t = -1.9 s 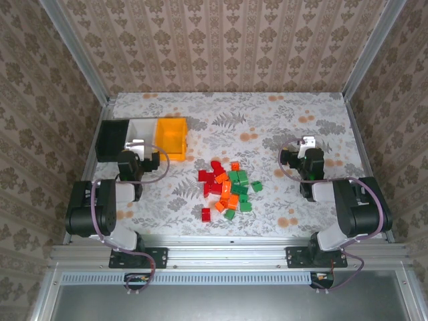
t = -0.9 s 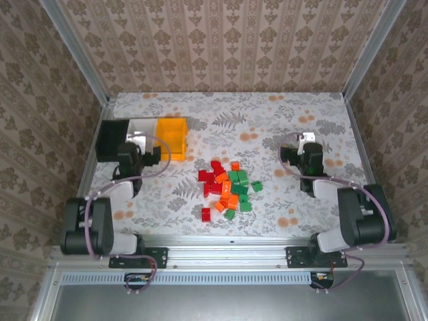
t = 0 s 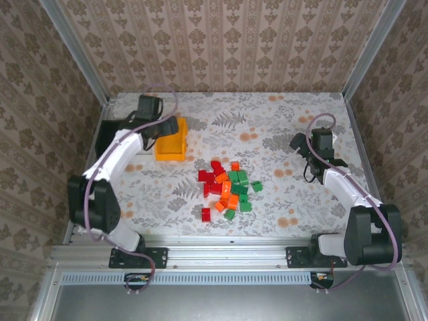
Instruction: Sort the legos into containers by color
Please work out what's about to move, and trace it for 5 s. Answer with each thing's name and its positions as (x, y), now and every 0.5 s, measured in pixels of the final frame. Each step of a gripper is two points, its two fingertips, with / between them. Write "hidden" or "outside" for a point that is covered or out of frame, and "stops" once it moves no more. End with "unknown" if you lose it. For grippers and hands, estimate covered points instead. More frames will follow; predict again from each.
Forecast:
black, white and yellow three-bin tray: (142, 139) (146, 139) (169, 138) (195, 136) (201, 136) (207, 137) (212, 138) stops
robot's left gripper: (154, 129)/(172, 125) (180, 136)/(188, 136) (211, 133)/(216, 134) (244, 130)/(256, 130) (195, 110)/(215, 107) (166, 120)/(187, 113) (164, 131)/(184, 125) (175, 132)/(194, 126) (199, 143)/(215, 136) (197, 144)/(213, 135) (193, 142)/(208, 133)
robot's right gripper: (298, 140)/(317, 154) (296, 142)/(313, 154) (294, 143)/(311, 154) (291, 143)/(309, 154) (243, 136)/(263, 139) (247, 139)/(254, 139) (255, 141)/(260, 141) (258, 135)/(272, 135) (260, 181)/(276, 180) (252, 190)/(267, 188) (257, 185)/(264, 184)

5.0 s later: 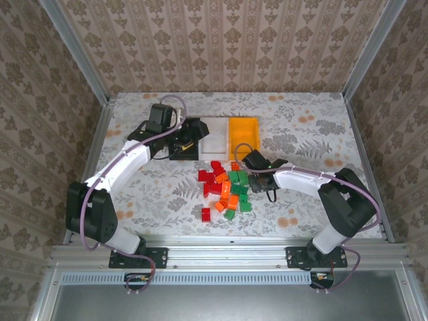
robot's left gripper: (193, 142)/(208, 133) (185, 139)/(199, 128) (182, 139)/(196, 128) (185, 140)/(199, 129) (201, 152)/(215, 142) (201, 152)/(215, 143) (201, 152)/(215, 143) (201, 152)/(215, 143) (191, 148)/(204, 137) (187, 146)/(200, 134) (198, 149)/(212, 139)
robot's right gripper: (257, 185)/(264, 183) (242, 140)/(248, 139) (240, 137)/(250, 135) (240, 151)/(251, 150) (241, 180)/(254, 178) (241, 179)/(250, 177) (241, 179)/(251, 177) (249, 176)/(256, 174) (241, 137)/(248, 136) (237, 137)/(249, 135) (234, 169)/(245, 165)

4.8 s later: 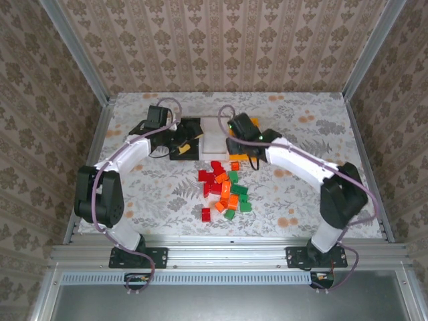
small green lego brick: (243, 199) (243, 199) hidden hidden hidden hidden hidden hidden (243, 138) stops
robot's left gripper: (190, 146)/(202, 135) (207, 154)/(221, 145) (207, 156)/(221, 146) (207, 156)/(221, 146) (207, 156)/(221, 146) (200, 152)/(213, 142) (185, 147)/(198, 134) (189, 147)/(201, 135) (208, 156)/(222, 147) stops
robot's right gripper: (233, 144)/(245, 141) (243, 191)/(257, 188) (238, 196)/(253, 195) (239, 197)/(252, 197) (242, 194)/(249, 195) (252, 165)/(259, 166) (238, 133)/(245, 133) (241, 133)/(253, 133) (239, 186)/(255, 182) (239, 184)/(254, 181) (258, 177)/(274, 176)

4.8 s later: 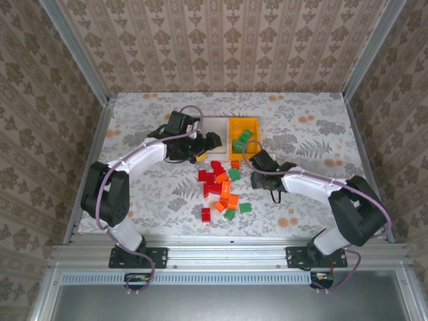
robot's left gripper: (207, 156)/(221, 146) (207, 156)/(221, 146) (207, 156)/(221, 146) (207, 156)/(221, 146) (186, 147)/(197, 134) (186, 146)/(197, 134) (192, 148)/(204, 136) (205, 154)/(219, 144) (207, 156)/(221, 146) (207, 156)/(221, 146) (202, 153)/(215, 142)
robot's right gripper: (257, 180)/(272, 179) (252, 180)/(274, 178) (250, 181)/(269, 178) (253, 173)/(267, 172) (236, 131)/(250, 130) (235, 132)/(251, 130) (238, 147)/(255, 144) (244, 203)/(259, 199) (239, 208)/(254, 205) (243, 207)/(253, 205) (246, 174)/(255, 172)

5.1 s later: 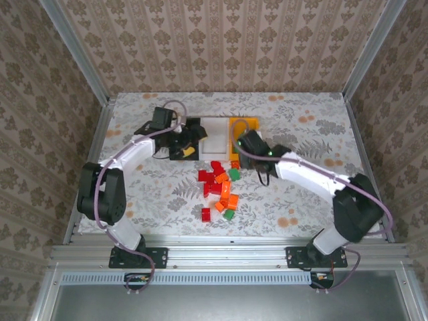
small green lego brick: (229, 215) (229, 215) (229, 215) hidden hidden hidden hidden hidden hidden hidden (237, 138)
robot's left gripper: (194, 149)/(207, 138) (181, 144)/(192, 130) (185, 144)/(197, 131) (193, 146)/(206, 134) (193, 147)/(205, 134) (193, 147)/(205, 134) (193, 147)/(205, 134) (189, 145)/(201, 132) (187, 144)/(199, 131) (187, 144)/(199, 132) (190, 146)/(202, 133)
robot's right gripper: (245, 159)/(255, 158) (239, 136)/(251, 134) (235, 148)/(250, 145) (228, 209)/(243, 201) (221, 221)/(235, 213) (219, 221)/(228, 216) (221, 215)/(228, 210) (232, 155)/(241, 153) (239, 134)/(250, 132) (234, 139)/(247, 136) (226, 168)/(239, 165)

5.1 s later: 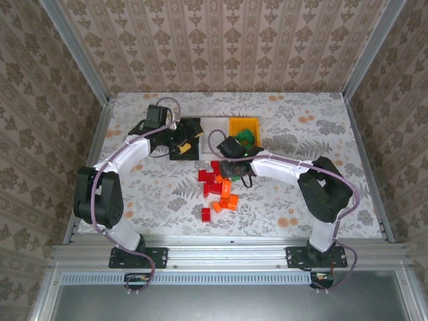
green lego brick: (234, 175) (234, 175) hidden hidden (246, 138) stops
robot's left gripper: (190, 146)/(202, 133) (190, 146)/(202, 133) (190, 146)/(202, 133) (190, 146)/(202, 133) (190, 146)/(202, 134) (190, 148)/(203, 136) (195, 147)/(212, 142) (196, 196)/(213, 199) (200, 213)/(213, 216) (203, 214)/(210, 215) (194, 205)/(201, 205)
robot's right gripper: (226, 170)/(239, 166) (229, 172)/(240, 170) (234, 173)/(241, 171) (239, 144)/(247, 143) (242, 130)/(251, 129) (243, 137)/(256, 135) (243, 157)/(258, 156) (254, 158)/(268, 160) (256, 157)/(270, 158) (256, 157)/(269, 159) (245, 162)/(259, 163)

